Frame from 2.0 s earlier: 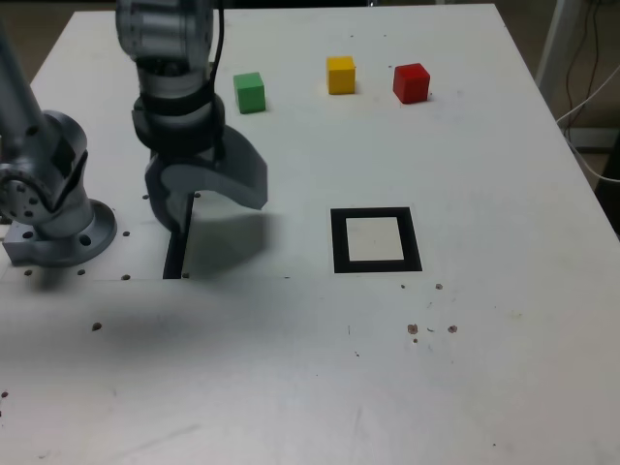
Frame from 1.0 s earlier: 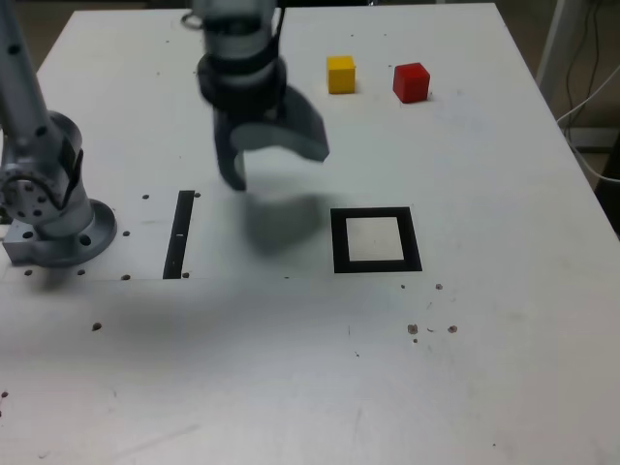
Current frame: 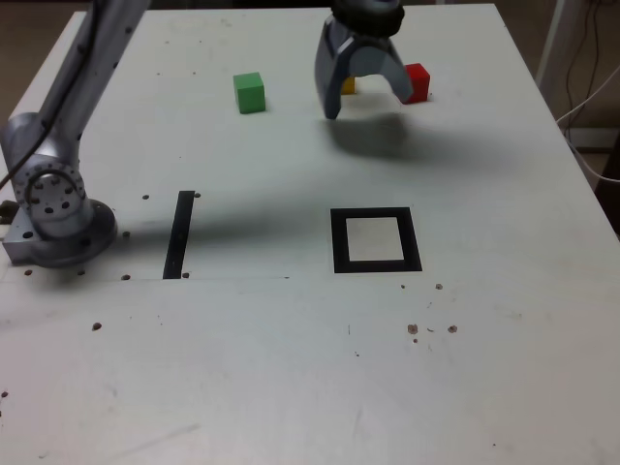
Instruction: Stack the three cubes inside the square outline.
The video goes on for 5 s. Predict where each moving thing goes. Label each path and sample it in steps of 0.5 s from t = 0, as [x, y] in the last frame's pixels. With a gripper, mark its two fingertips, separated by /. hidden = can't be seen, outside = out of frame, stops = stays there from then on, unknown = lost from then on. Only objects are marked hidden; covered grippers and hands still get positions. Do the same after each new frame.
red cube: [412, 83] [412, 83] [412, 83] [412, 83] [412, 83] [412, 83] [411, 83] [410, 80] [415, 69] [395, 93] [344, 156]
gripper: [397, 112]/[333, 105] [470, 21]/[404, 37] [476, 20]/[413, 35] [454, 33]/[392, 42] [447, 67]/[391, 71] [443, 82]/[392, 85] [430, 89]/[397, 91] [418, 89]/[400, 90] [425, 81]/[406, 81] [425, 87]/[403, 89] [349, 168]/[326, 165]

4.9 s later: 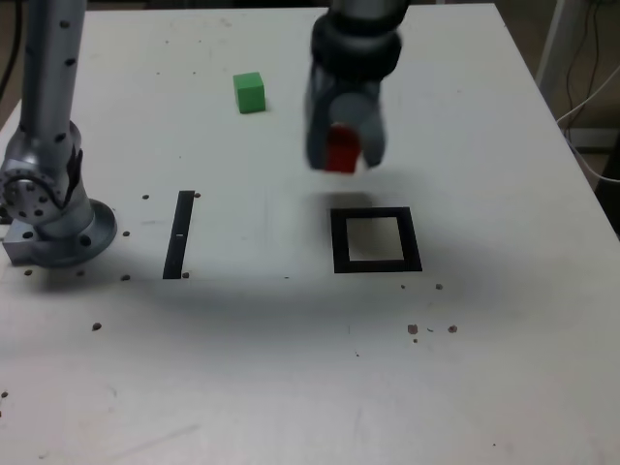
red cube: [342, 149] [351, 181] [349, 195] [365, 210] [369, 225] [375, 230] stops
gripper: [355, 158]/[332, 156] [361, 194]/[336, 190] [359, 208]/[334, 204] [376, 224]/[351, 221] [390, 245]/[364, 242] [400, 243]/[353, 239] [443, 234]/[359, 231] [417, 186]/[331, 182] [426, 58]/[345, 60] [407, 35]/[338, 38] [381, 64]/[319, 62]

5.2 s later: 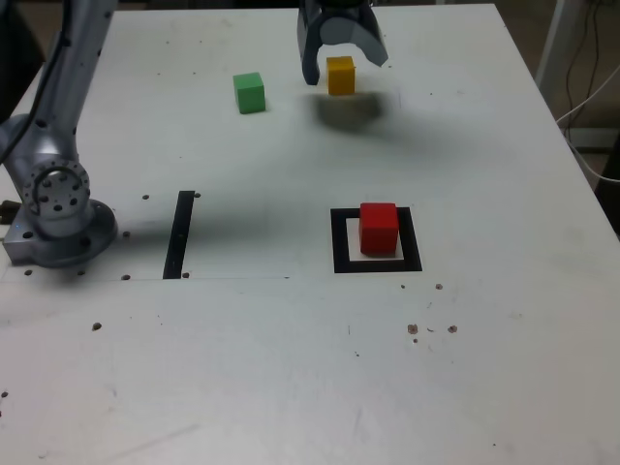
yellow cube: [341, 76] [341, 76] [341, 76] [340, 76] [333, 74] [329, 64] [342, 78] [375, 174] [359, 186] [367, 190] [381, 202]
gripper: [377, 75]/[318, 71] [380, 76]/[326, 74] [365, 77]/[325, 77] [364, 82]/[328, 83] [348, 73]/[323, 75] [349, 44]/[329, 46] [346, 53]/[320, 57] [391, 171]/[361, 171] [376, 186]/[348, 184] [387, 191]/[355, 189] [407, 204]/[366, 202]

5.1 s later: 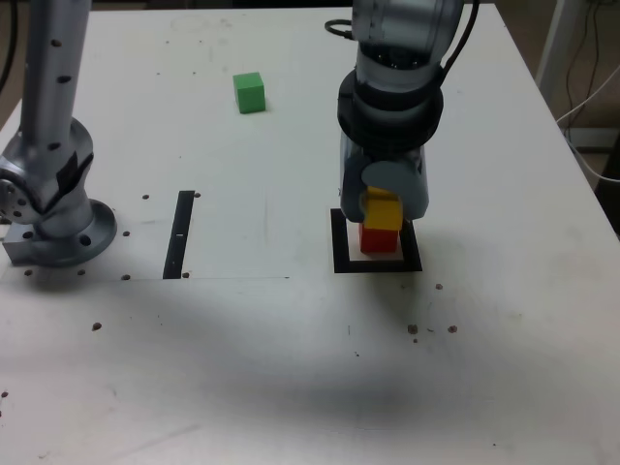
gripper: [413, 208]/[369, 206] [440, 201]/[356, 196] [389, 132]/[300, 123] [325, 90]/[248, 82] [285, 70]/[214, 70] [283, 64]/[216, 69] [286, 79]/[223, 80] [282, 87]/[225, 88] [279, 94]/[229, 95] [265, 96]/[230, 97] [256, 96]/[231, 96]

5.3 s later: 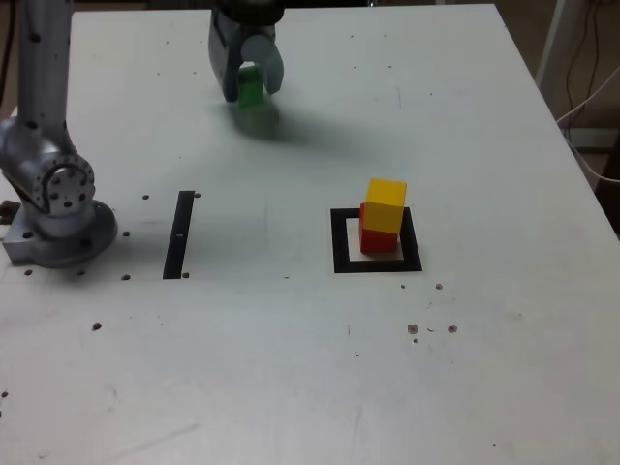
green cube: [249, 86] [279, 79] [310, 72] [334, 85] [355, 109] [372, 135] [376, 160] [381, 170] [385, 177] stops
gripper: [260, 89]/[237, 90] [282, 87]/[256, 87] [335, 78]/[305, 80] [356, 81]/[324, 80] [387, 108]/[352, 105] [394, 152]/[358, 147] [394, 170]/[360, 164] [403, 180]/[364, 172] [452, 195]/[362, 173] [450, 168]/[354, 150] [401, 115]/[297, 103]

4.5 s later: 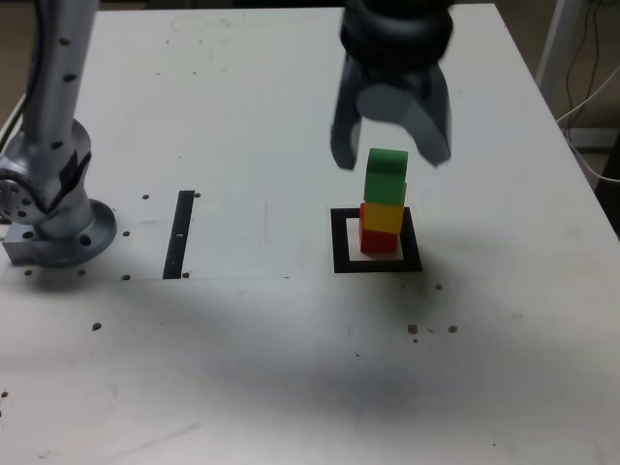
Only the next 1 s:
gripper: [450, 168]/[354, 150] [401, 115]/[297, 103] [279, 146]/[181, 123]

